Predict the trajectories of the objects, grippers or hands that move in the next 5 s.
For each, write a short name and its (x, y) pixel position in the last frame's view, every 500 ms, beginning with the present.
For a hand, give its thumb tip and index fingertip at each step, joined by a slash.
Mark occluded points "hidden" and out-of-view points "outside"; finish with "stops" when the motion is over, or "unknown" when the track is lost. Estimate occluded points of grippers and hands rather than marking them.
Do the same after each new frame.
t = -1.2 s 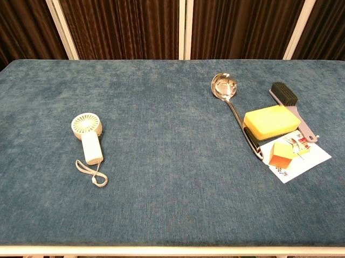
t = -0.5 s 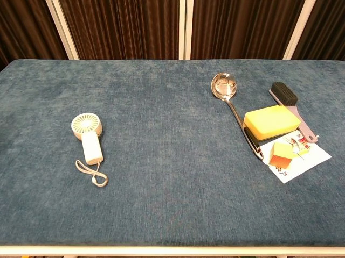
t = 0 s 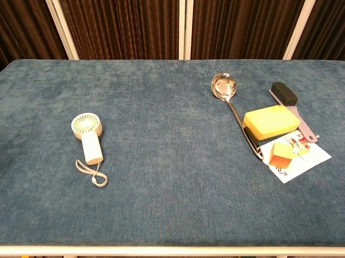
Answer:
left robot hand: outside outside (49, 163)/(78, 141) (59, 157)/(86, 135) (62, 154)/(88, 133) (63, 154)/(89, 133) (63, 156)/(90, 135) (64, 157)/(91, 136) (64, 158)/(91, 136) (65, 152)/(91, 128) (46, 133)/(72, 104)

